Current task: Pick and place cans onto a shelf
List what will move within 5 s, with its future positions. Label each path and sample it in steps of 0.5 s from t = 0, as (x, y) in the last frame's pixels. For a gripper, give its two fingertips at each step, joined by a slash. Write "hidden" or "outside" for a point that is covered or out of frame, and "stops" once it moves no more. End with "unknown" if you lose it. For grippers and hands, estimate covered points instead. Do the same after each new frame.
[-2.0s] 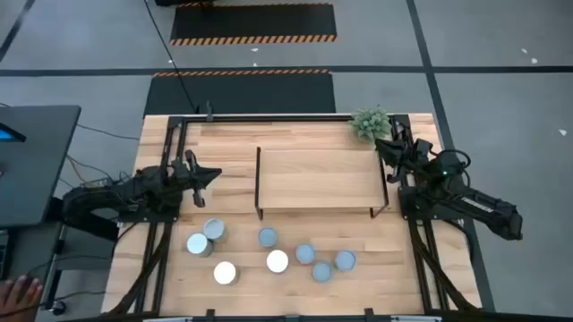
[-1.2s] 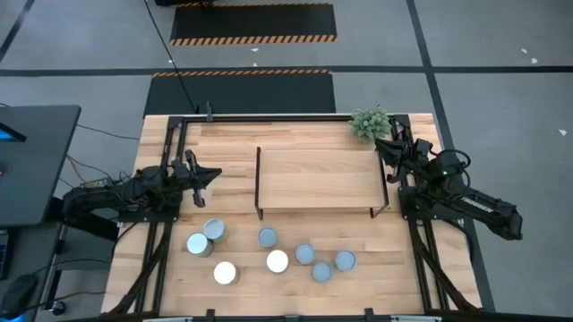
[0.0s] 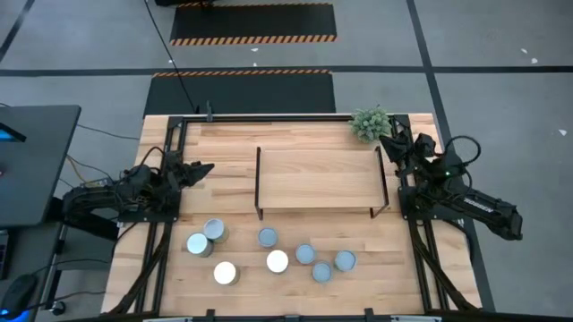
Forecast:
robot's left gripper: (214, 165)/(214, 165) (208, 157)/(207, 158) (210, 166)/(210, 171) (216, 188)/(217, 195) (218, 211)/(222, 225) (202, 208)/(206, 225) (199, 215)/(209, 236) (201, 221)/(210, 242) (207, 222)/(214, 244) (214, 224)/(221, 246) (220, 221)/(225, 238)
robot's right gripper: (380, 136)/(380, 135) (383, 131)/(382, 131) (378, 133)/(377, 133) (364, 142)/(364, 142) (357, 149)/(357, 149) (348, 154)/(348, 154) stops

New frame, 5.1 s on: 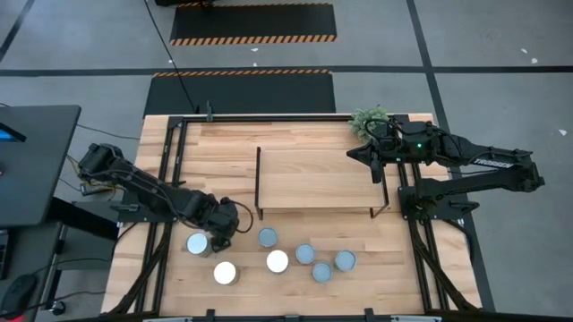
tall can with yellowish label: hidden hidden (248, 131) (259, 140) (273, 151) (278, 156) stops
robot's left gripper: (219, 219)/(225, 235) (222, 181)/(227, 199) (234, 126)/(240, 144) (274, 129)/(275, 147) (279, 139)/(277, 156) (277, 143)/(274, 160) (280, 145)/(277, 164) (284, 137)/(282, 158) (272, 150)/(272, 171) (236, 175)/(240, 198) (210, 193)/(218, 213)
robot's right gripper: (346, 154)/(346, 153) (346, 153)/(346, 153) (346, 152)/(346, 152) (346, 150)/(346, 149) (346, 149)/(347, 149) (346, 149)/(346, 149) (346, 149)/(346, 149) (346, 149)/(346, 149) (347, 150)/(347, 150) (346, 152)/(346, 152) (317, 163)/(317, 162)

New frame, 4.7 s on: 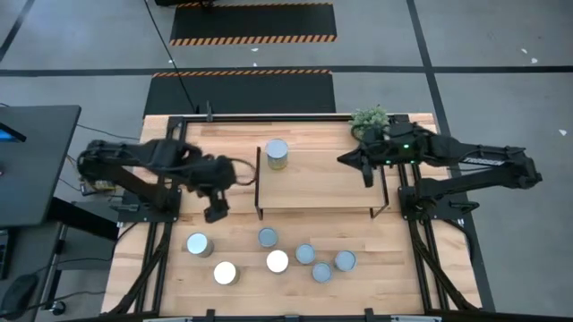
robot's left gripper: (224, 187)/(230, 208) (207, 194)/(215, 213) (204, 201)/(212, 220) (203, 203)/(212, 222) (201, 210)/(209, 228) (189, 218)/(194, 240) (199, 219)/(202, 242) (181, 227)/(185, 252) (178, 237)/(181, 262) (193, 232)/(196, 256) (197, 235)/(206, 256)
robot's right gripper: (336, 160)/(336, 160) (307, 163)/(307, 163) (294, 164)/(294, 164) (287, 162)/(287, 161) (290, 166)/(290, 166) (300, 160)/(300, 160) (300, 164)/(300, 164) (302, 169)/(302, 169) stops

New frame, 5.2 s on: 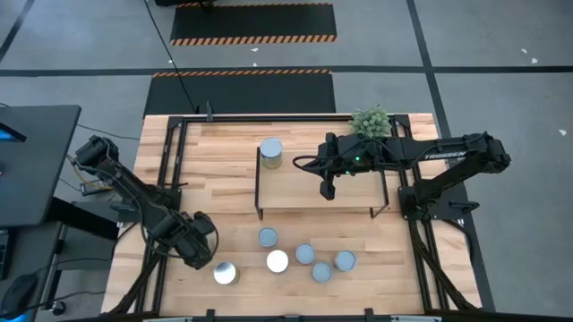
tall can with pale label: (204, 242) (224, 236) (244, 230) (264, 219) (277, 189) (273, 181) stops
robot's left gripper: (197, 237)/(206, 254) (205, 226)/(214, 242) (228, 214)/(233, 230) (260, 203)/(262, 222) (273, 173)/(270, 194) (274, 167)/(268, 187) (271, 170)/(265, 190) (270, 170)/(264, 194) (272, 163)/(266, 189) (277, 176)/(271, 204) (258, 225)/(252, 250)
robot's right gripper: (302, 169)/(302, 168) (302, 169)/(302, 168) (312, 168)/(312, 167) (325, 157)/(326, 157) stops

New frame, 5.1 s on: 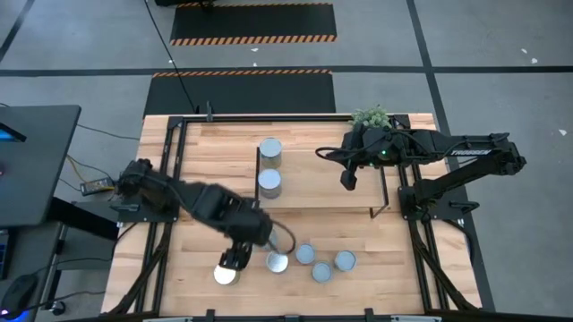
robot's left gripper: (254, 230)/(248, 254) (240, 237)/(238, 256) (231, 241)/(229, 256) (227, 237)/(226, 248) (227, 233)/(226, 245) (229, 230)/(228, 241) stops
robot's right gripper: (326, 158)/(326, 157) (314, 198)/(314, 198) (296, 230)/(296, 230) (276, 248)/(276, 248) (274, 274)/(276, 255) (269, 272)/(269, 245) (269, 272)/(268, 246) (269, 277)/(268, 251) (277, 274)/(275, 249) (277, 273)/(278, 249) (277, 269)/(278, 249)

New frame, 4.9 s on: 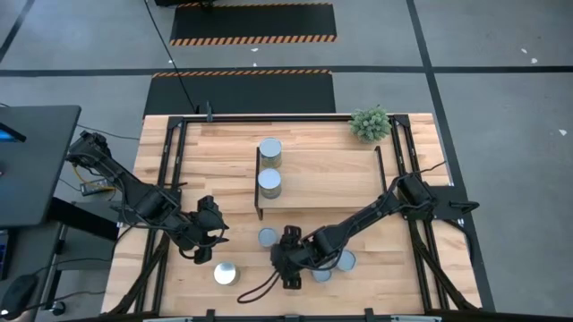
tall can with silver lid: hidden hidden hidden (305, 168) (299, 158) (299, 159) (301, 160) (301, 160) (299, 159) (297, 158) (293, 157)
robot's left gripper: (229, 229)/(229, 240) (228, 230)/(227, 242) (231, 226)/(231, 236) (240, 202)/(243, 212) (241, 194)/(245, 203) (242, 194)/(245, 203) (241, 196)/(245, 205) (240, 196)/(244, 205) stops
robot's right gripper: (277, 270)/(278, 249) (281, 259)/(280, 238) (304, 218)/(297, 197) (311, 177)/(300, 159) (305, 165)/(294, 148) (305, 166)/(293, 148) (303, 171)/(291, 149) (297, 165)/(286, 142) (321, 159)/(316, 136) (312, 159)/(311, 139) (307, 155)/(308, 135)

